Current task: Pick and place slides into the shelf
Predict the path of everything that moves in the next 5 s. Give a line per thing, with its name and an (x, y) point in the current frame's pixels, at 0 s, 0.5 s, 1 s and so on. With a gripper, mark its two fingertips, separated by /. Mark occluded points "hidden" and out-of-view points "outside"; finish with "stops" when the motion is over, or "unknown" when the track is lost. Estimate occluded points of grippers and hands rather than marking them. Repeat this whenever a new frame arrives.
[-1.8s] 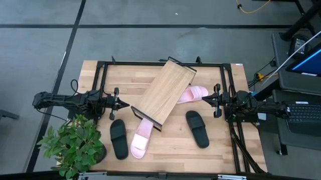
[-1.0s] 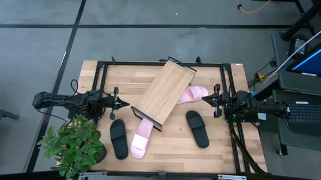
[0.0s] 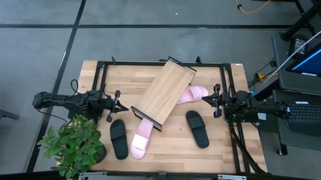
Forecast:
robot's right gripper: (202, 99)/(202, 98) (203, 99)/(203, 99) (203, 99)/(203, 99) (202, 100)/(202, 99) (202, 100)/(202, 100) (202, 97)/(202, 97) (206, 93)/(206, 93) (207, 93)/(207, 93) (207, 93)/(207, 92) (209, 91)/(209, 91) (207, 90)/(207, 90)

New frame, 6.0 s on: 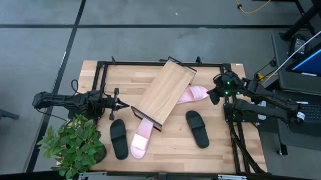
robot's right gripper: (207, 93)/(207, 93) (206, 94)/(206, 94) (204, 93)/(205, 93) (204, 93)/(205, 93) (204, 93)/(204, 93) (204, 93)/(204, 93) (204, 94)/(205, 94) (201, 95)/(204, 93) stops

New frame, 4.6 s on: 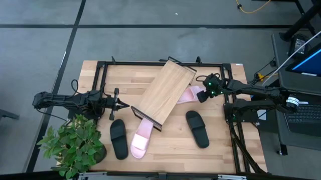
pink slide with ribbed strap: (189, 95) (188, 94) (188, 94) (185, 94) (184, 94) (183, 94) (182, 94) (182, 94) (182, 93) (186, 92) (191, 91)
robot's right gripper: (199, 97)/(203, 95) (199, 96)/(202, 95) (198, 96)/(201, 94) (195, 96)/(199, 94) (192, 98)/(195, 96) (192, 100)/(194, 98) (191, 97)/(194, 96) (189, 98)/(191, 96) (188, 99)/(189, 99) (189, 99)/(189, 99) (195, 97)/(195, 97)

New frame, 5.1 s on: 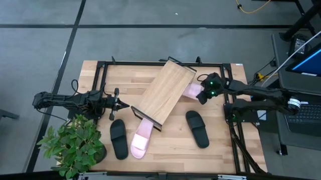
pink slide with ribbed strap: (192, 91) (200, 88) (209, 80) (215, 77) (211, 65) (203, 60) (191, 65) (184, 68) (180, 71) (179, 71) (179, 69)
robot's right gripper: (197, 97)/(197, 97) (208, 93)/(208, 93) (218, 89)/(218, 89) (221, 85)/(221, 84) (216, 73)/(216, 73) (207, 72)/(207, 72) (198, 76)/(198, 76) (190, 79)/(190, 78) (188, 81)/(188, 81) (187, 81)/(187, 80) (187, 78)/(187, 78)

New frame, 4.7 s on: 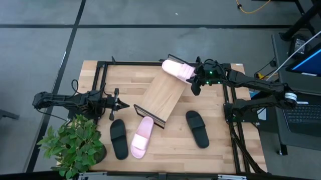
robot's right gripper: (187, 80)/(187, 80) (187, 77)/(187, 77) (184, 77)/(184, 77) (184, 76)/(184, 76) (184, 76)/(184, 76) (185, 77)/(185, 77) (185, 77)/(186, 75) (184, 78)/(187, 74) (187, 78)/(189, 74) (186, 81)/(187, 79) (187, 85)/(187, 85)

